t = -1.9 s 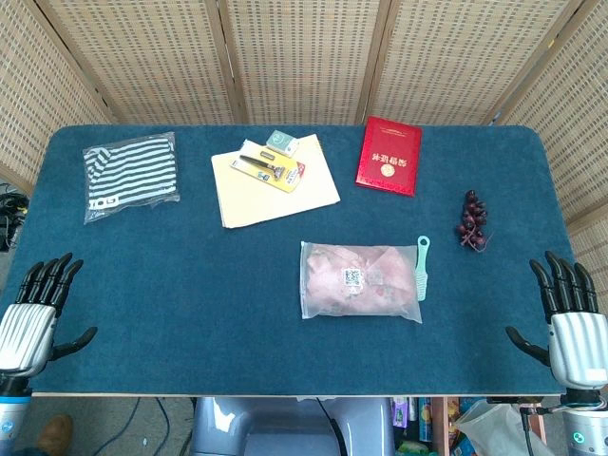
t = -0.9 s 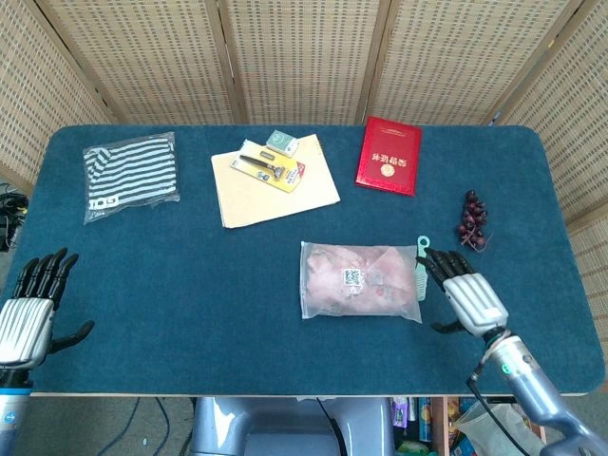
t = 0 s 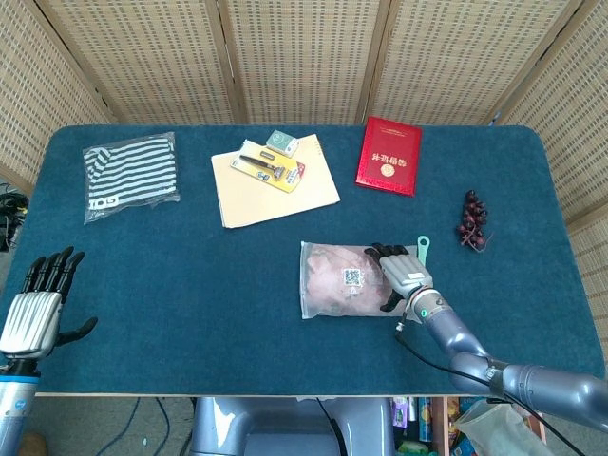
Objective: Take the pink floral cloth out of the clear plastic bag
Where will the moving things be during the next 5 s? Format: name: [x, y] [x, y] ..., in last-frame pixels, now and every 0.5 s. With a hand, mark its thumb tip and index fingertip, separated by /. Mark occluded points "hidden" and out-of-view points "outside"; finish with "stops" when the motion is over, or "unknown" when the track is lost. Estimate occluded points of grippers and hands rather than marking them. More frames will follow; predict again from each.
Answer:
clear plastic bag with QR code: [360, 281] [354, 286] [325, 270] [279, 240] [270, 236] [272, 244] [271, 244] [273, 246] [278, 249] [278, 254] [267, 263]
pink floral cloth: [360, 280] [351, 286] [321, 269] [276, 239] [268, 235] [270, 243] [269, 243] [272, 246] [277, 249] [276, 254] [266, 263]
left robot hand: [96, 319]/[83, 253] [100, 317]/[88, 251] [143, 278]/[144, 213] [192, 252]/[204, 202] [200, 246]/[210, 198] [212, 250]/[224, 203] [216, 258]/[229, 208] [224, 265]/[238, 211] [230, 266]/[243, 218] [228, 265]/[245, 224] [229, 267]/[245, 230]
right robot hand: [382, 308]/[366, 251] [374, 304]/[366, 269] [342, 287]/[331, 256] [304, 258]/[295, 225] [298, 256]/[288, 220] [300, 264]/[290, 229] [298, 263]/[288, 228] [296, 263]/[285, 230] [294, 265]/[284, 233] [298, 271]/[286, 237] [317, 294]/[292, 235]

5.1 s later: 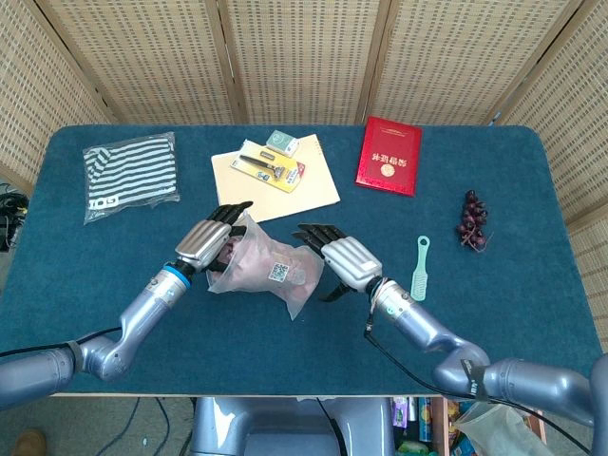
left robot hand: [229, 268]/[245, 231] [218, 261]/[233, 225] [227, 263]/[241, 228] [231, 266]/[245, 229] [233, 266]/[246, 229] [234, 268]/[245, 230] [231, 266]/[243, 228] stops
right robot hand: [321, 299]/[294, 235] [357, 299]/[325, 252] [333, 320]/[310, 317] [295, 314]/[282, 316] [287, 305]/[273, 307] [287, 301]/[277, 305] stops

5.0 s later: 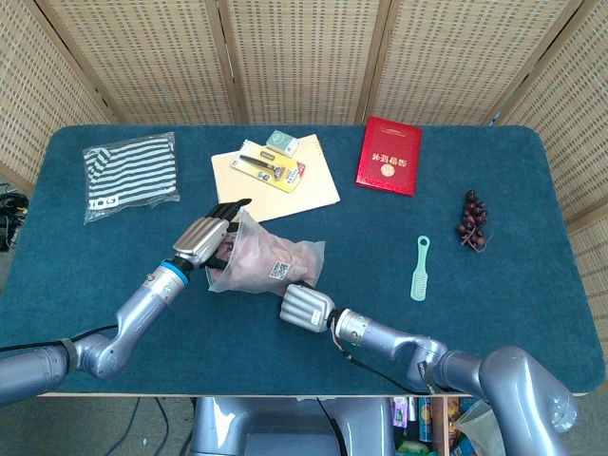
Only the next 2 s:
clear plastic bag with QR code: [266, 260] [269, 256] [300, 250] [338, 246] [346, 247]
pink floral cloth: [262, 261] [263, 256] [223, 237] [145, 217] [156, 228]
left robot hand: [228, 264]/[239, 227] [227, 261]/[237, 222] [178, 234]/[193, 199] [122, 211]/[127, 181] [117, 211]/[123, 170]
right robot hand: [286, 299]/[280, 304] [298, 293]/[293, 296] [341, 280]/[335, 283] [383, 269]/[376, 272] [389, 271]/[382, 273]

